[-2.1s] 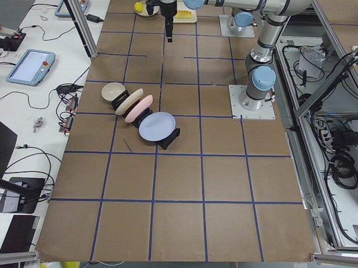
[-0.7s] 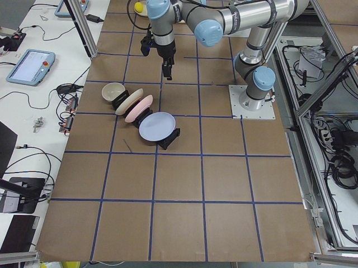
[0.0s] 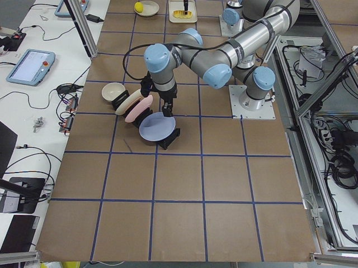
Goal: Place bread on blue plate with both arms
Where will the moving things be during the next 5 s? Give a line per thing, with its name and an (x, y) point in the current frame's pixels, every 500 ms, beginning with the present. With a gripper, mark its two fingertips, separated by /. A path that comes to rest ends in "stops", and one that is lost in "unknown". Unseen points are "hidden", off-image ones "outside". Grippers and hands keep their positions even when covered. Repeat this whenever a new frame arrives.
blue plate: (157, 126) (157, 126) (157, 126) (157, 126) (157, 125) (156, 123) (159, 118) (164, 111) (169, 104) (173, 83) (171, 60)
yellow ridged bread: (182, 15) (182, 14) (182, 14) (182, 10) (183, 6) hidden hidden hidden hidden hidden hidden
robot's left gripper: (170, 120)/(173, 103) (162, 138)/(166, 121) (153, 148)/(157, 132) (153, 145)/(156, 132) (154, 141)/(155, 136) (152, 136)/(152, 135) (152, 135)/(153, 134) (158, 130)/(158, 129) (167, 115)/(167, 114) (169, 90)/(169, 89) (164, 67)/(164, 66)
robot's right gripper: (186, 15)/(186, 9) (185, 17)/(185, 11) (184, 16)/(184, 12) (184, 12)/(183, 11) (186, 4)/(186, 3) outside outside outside outside outside outside

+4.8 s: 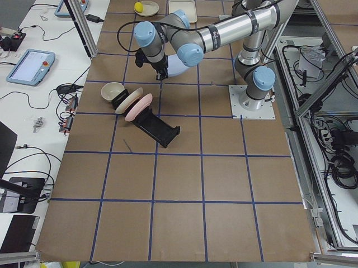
blue plate: (174, 65) (167, 53) (161, 46) (161, 50) (161, 53) stops
yellow ridged bread: hidden hidden hidden hidden (172, 5) (169, 13) (164, 27) (159, 42) (158, 49) (159, 52) (160, 55)
robot's left gripper: (167, 77)/(167, 76) (159, 60)/(159, 59) (153, 56)/(153, 55) (155, 59)/(155, 58) (152, 61)/(154, 55) (156, 62)/(159, 51) (161, 49)/(164, 39) (165, 40)/(167, 28) (167, 41)/(169, 29) stops
robot's right gripper: outside outside outside outside (178, 1)/outside (169, 20)/(169, 19) (161, 38)/(161, 37) (160, 48)/(160, 47) (161, 50)/(161, 49) (163, 54)/(163, 50) (162, 53)/(163, 45)

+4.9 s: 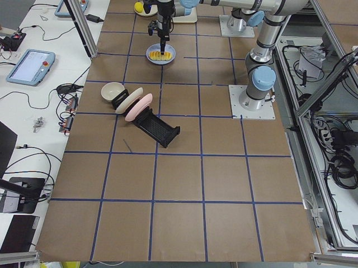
robot's left gripper: (167, 41)/(169, 30) (168, 41)/(169, 30) (168, 42)/(169, 30) (164, 43)/(165, 31) (165, 47)/(167, 36) (169, 45)/(170, 34) (162, 43)/(162, 32) (161, 43)/(162, 31) (165, 41)/(166, 30) (161, 46)/(162, 35) (160, 48)/(162, 37)
robot's right gripper: (163, 54)/(163, 46) (159, 41)/(160, 33) (157, 17)/(157, 9) (166, 4)/outside outside outside outside outside stops

